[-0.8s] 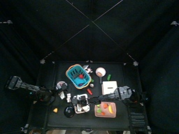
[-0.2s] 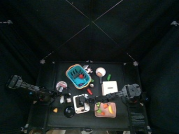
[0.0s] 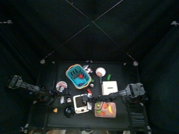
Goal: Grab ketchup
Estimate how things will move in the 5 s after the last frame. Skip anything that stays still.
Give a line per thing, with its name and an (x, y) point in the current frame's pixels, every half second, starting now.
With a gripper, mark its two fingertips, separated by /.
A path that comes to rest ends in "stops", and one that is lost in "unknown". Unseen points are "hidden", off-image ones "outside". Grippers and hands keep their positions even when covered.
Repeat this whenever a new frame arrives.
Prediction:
robot's right gripper: (82, 103)/(82, 103) (86, 101)/(86, 100) (88, 98)/(89, 98) (89, 93)/(89, 93) (89, 92)/(91, 89) (88, 93)/(90, 89) (85, 93)/(88, 90) stops

